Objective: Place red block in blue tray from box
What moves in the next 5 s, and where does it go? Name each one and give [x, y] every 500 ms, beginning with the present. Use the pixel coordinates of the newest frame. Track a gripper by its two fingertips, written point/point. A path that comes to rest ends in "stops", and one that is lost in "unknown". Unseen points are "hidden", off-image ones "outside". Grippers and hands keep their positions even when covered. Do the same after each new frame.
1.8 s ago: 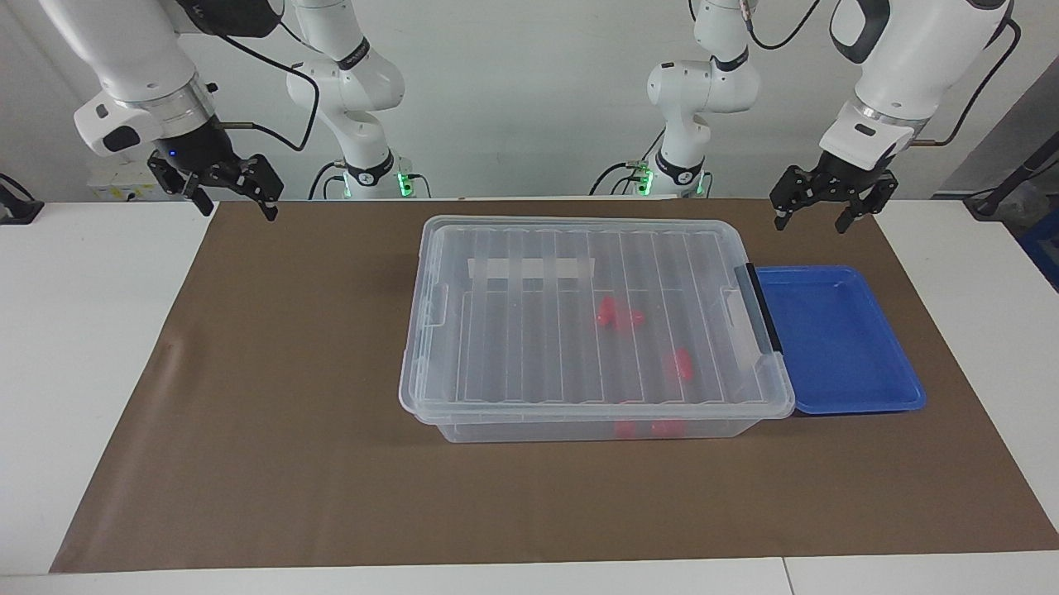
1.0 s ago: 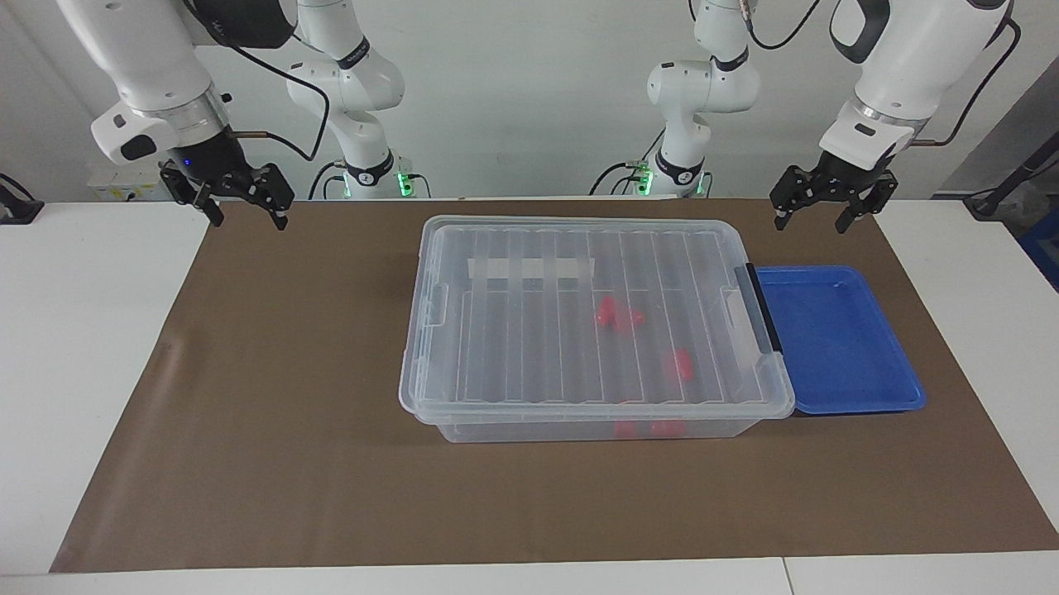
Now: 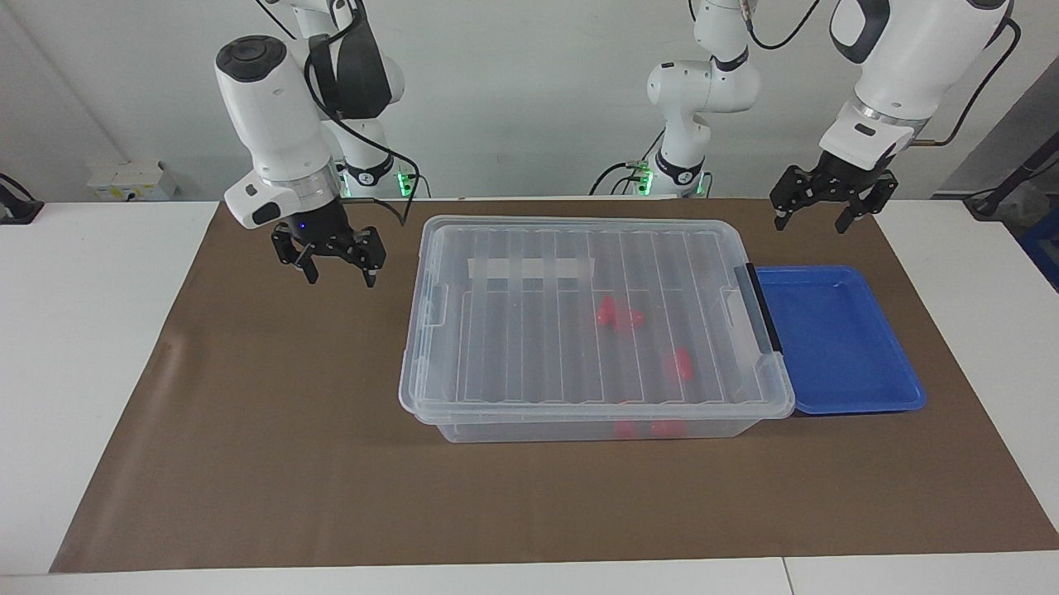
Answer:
clear plastic lid: [589, 311] [589, 311] [589, 311] [589, 311] [574, 311] [530, 310] [477, 309] [455, 309] stops
robot's left gripper: [783, 225]/[840, 227] [783, 225]/[840, 227] [783, 225]/[840, 227] [783, 225]/[840, 227] [783, 225]/[840, 227] [783, 225]/[840, 227] [783, 225]/[840, 227] [783, 225]/[840, 227] [783, 225]/[840, 227] [783, 225]/[840, 227] [760, 239]/[813, 233]
robot's right gripper: [313, 278]/[366, 281] [347, 307]/[399, 310] [384, 310]/[436, 311] [378, 310]/[429, 312] [353, 312]/[404, 313] [297, 315]/[349, 313] [257, 314]/[309, 312] [233, 314]/[287, 310] [226, 313]/[280, 309] [219, 307]/[276, 302] [230, 270]/[290, 267]

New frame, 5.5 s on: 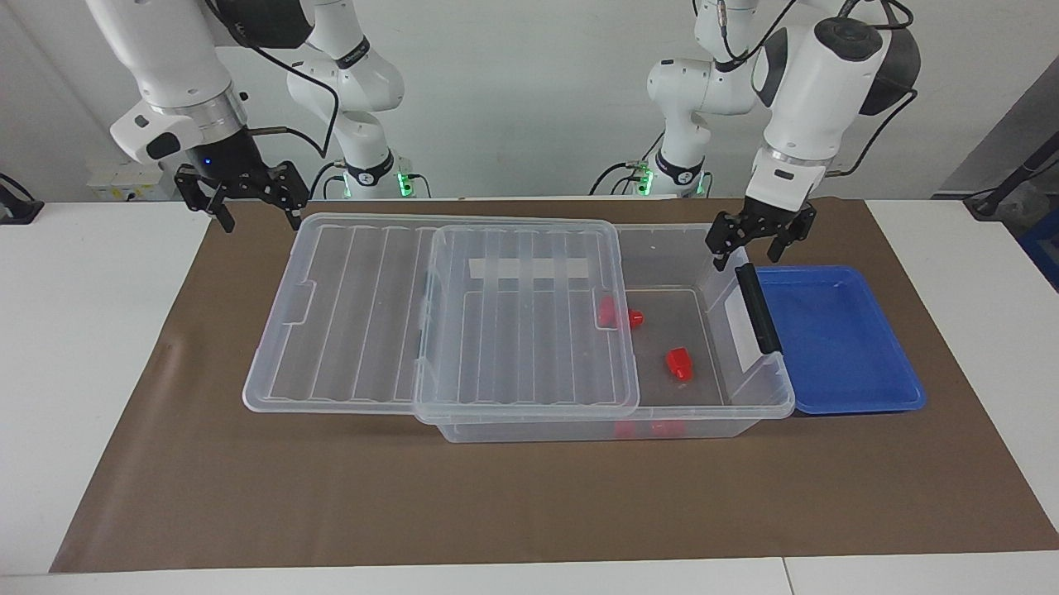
red block: [678, 364] [678, 364] [678, 364] [678, 364] [679, 364] [682, 364] [685, 359] [721, 300] [794, 272] [866, 269] [858, 304]
robot's left gripper: [721, 269]/[771, 260] [693, 320]/[737, 305] [680, 354]/[719, 338] [668, 369]/[708, 354] [660, 366]/[700, 353] [672, 366]/[686, 361] [684, 350]/[699, 344] [706, 300]/[722, 293] [781, 265]/[800, 261] [852, 263]/[872, 263] [851, 299]/[870, 300]
robot's right gripper: [233, 228]/[295, 227] [251, 220]/[313, 221] [243, 219]/[304, 221] [245, 218]/[306, 220] [244, 219]/[304, 222] [243, 219]/[303, 222] [244, 220]/[304, 223] [244, 220]/[303, 222] [233, 234]/[289, 238] [245, 274]/[258, 275] [237, 313]/[238, 313]

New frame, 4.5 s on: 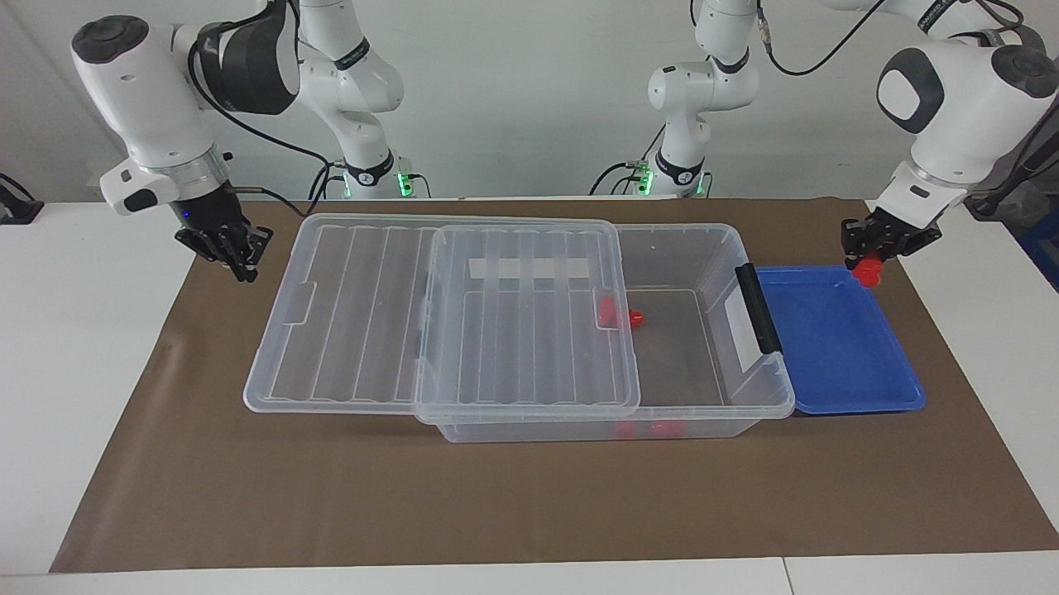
clear plastic lid: [452, 309] [452, 309] [452, 309] [455, 309] [474, 310] [505, 311] [533, 311] [563, 311] [581, 311] [590, 311] [594, 312]
red block: [867, 269] [858, 304] [839, 326] [823, 344] [815, 352] stops
robot's left gripper: [853, 263]/[873, 263] [851, 299]/[870, 300] [824, 326]/[841, 325] [807, 349]/[823, 347] [802, 349]/[828, 346] [800, 343]/[845, 338] [813, 296]/[864, 292] [817, 272]/[870, 269] [740, 261]/[797, 267] [741, 257]/[799, 263] [722, 256]/[778, 261]
robot's right gripper: [244, 274]/[258, 275] [237, 313]/[238, 313] [246, 325]/[246, 325] [263, 327]/[263, 327] [286, 322]/[287, 322] [332, 313]/[332, 313] [371, 306]/[371, 306] [392, 301]/[392, 301] [402, 298]/[403, 297] [409, 296]/[409, 296] [416, 293]/[417, 293]

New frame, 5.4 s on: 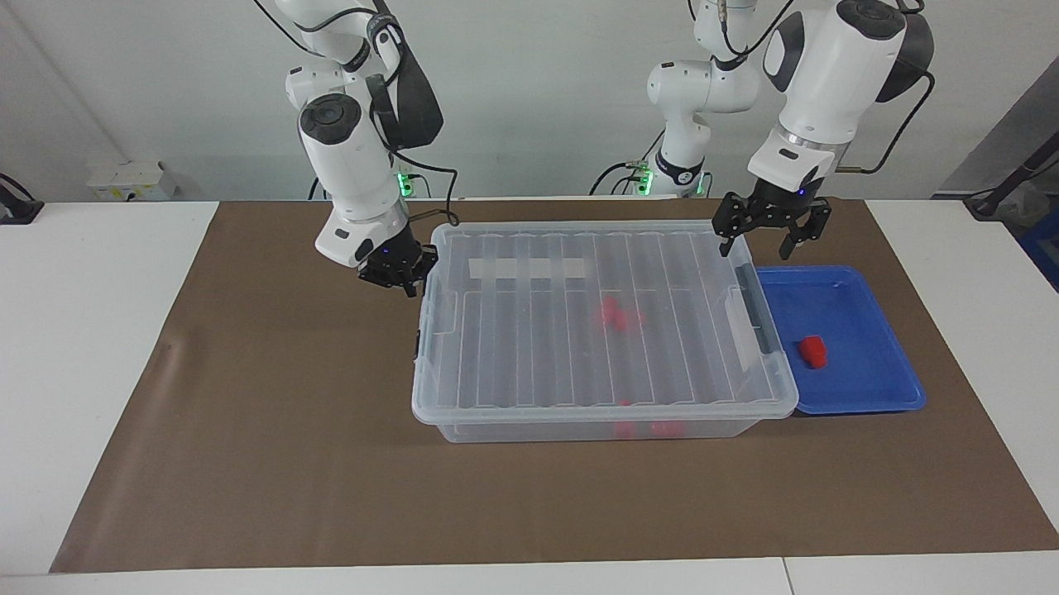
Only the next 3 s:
robot's left gripper: [728, 253]/[783, 254] [751, 240]/[806, 240] [765, 241]/[819, 239] stops
robot's right gripper: [412, 294]/[413, 294] [354, 292]/[364, 291] [263, 261]/[318, 260] [230, 221]/[292, 222] [232, 209]/[293, 211] stops

